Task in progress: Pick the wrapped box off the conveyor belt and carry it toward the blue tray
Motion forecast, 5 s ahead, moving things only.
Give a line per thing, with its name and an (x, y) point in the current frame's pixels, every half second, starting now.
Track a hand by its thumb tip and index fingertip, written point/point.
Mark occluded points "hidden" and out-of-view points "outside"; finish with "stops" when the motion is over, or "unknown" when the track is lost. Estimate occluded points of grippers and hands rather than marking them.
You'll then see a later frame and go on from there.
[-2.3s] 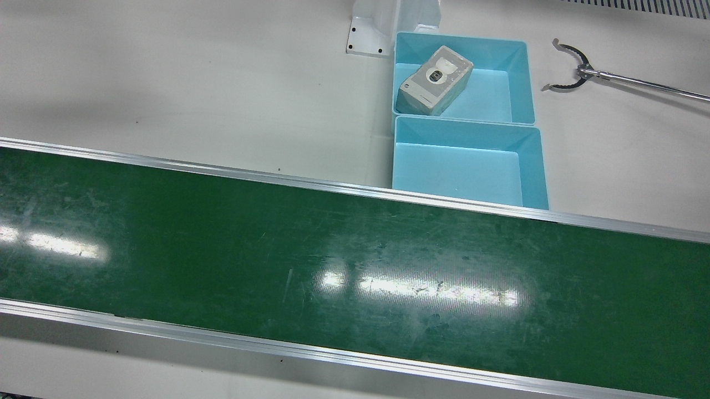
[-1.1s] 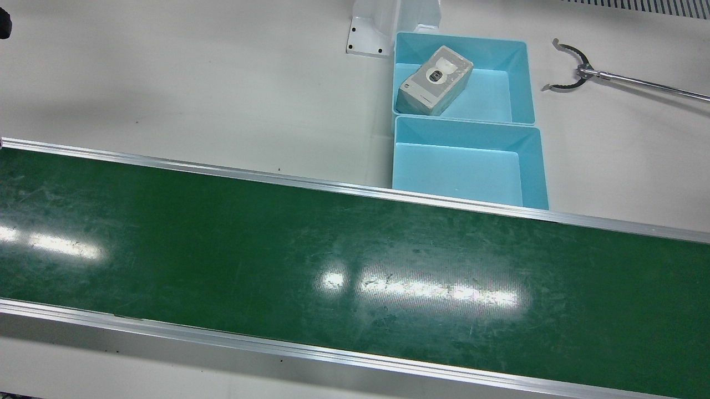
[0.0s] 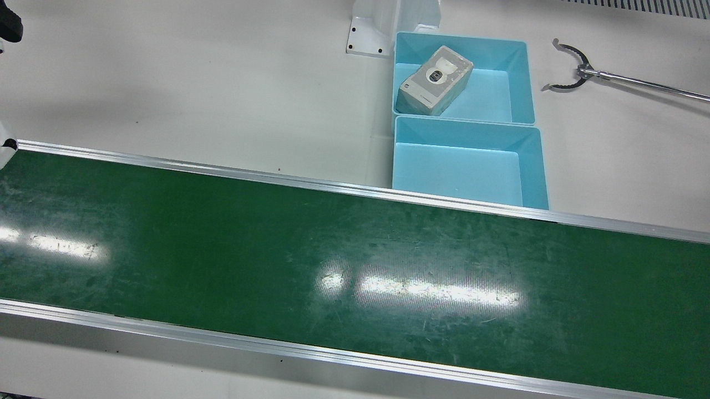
plastic-wrapped white box: hidden hidden hidden hidden hidden hidden (709, 313) (708, 311) (707, 308) (699, 303) (685, 299)
five-fingered robot hand: (2, 48)/(0, 127) (17, 60)/(0, 133) (31, 72)/(0, 139) (47, 78)/(3, 140) (62, 78)/(10, 137) (49, 77)/(5, 138) (38, 76)/(0, 138) (50, 70)/(3, 132) (62, 65)/(6, 127) (168, 107)/(104, 141) (225, 153)/(183, 188)

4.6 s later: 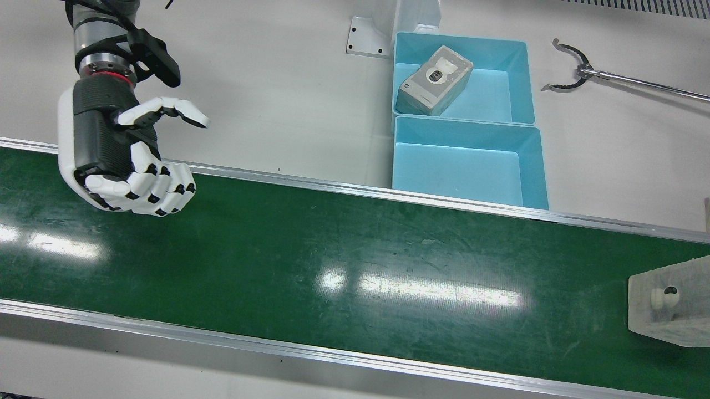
plastic-wrapped white box: (696, 301) (681, 298) (667, 295) (648, 292) (628, 288) (604, 284) (580, 281) (562, 278) (543, 275) (522, 271) (503, 258)
five-fingered robot hand: (206, 123)/(140, 146) (232, 164)/(198, 202) (257, 205)/(256, 259) (290, 209)/(291, 274) (324, 207)/(321, 281) (358, 191)/(358, 295) (386, 172)/(394, 306) (407, 179)/(413, 292) (428, 192)/(434, 292) (447, 207)/(457, 303) (451, 204)/(474, 285)

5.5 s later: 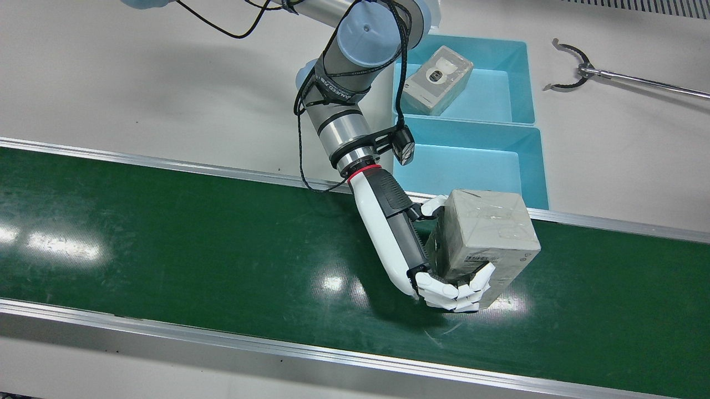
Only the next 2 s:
plastic-wrapped white box: (484, 245) (510, 171) (536, 98) (524, 85) (514, 84)
five-fingered robot hand: (454, 201)/(491, 266) (478, 133)/(518, 191) (503, 65)/(544, 116) (502, 54)/(535, 124) (498, 54)/(527, 137)

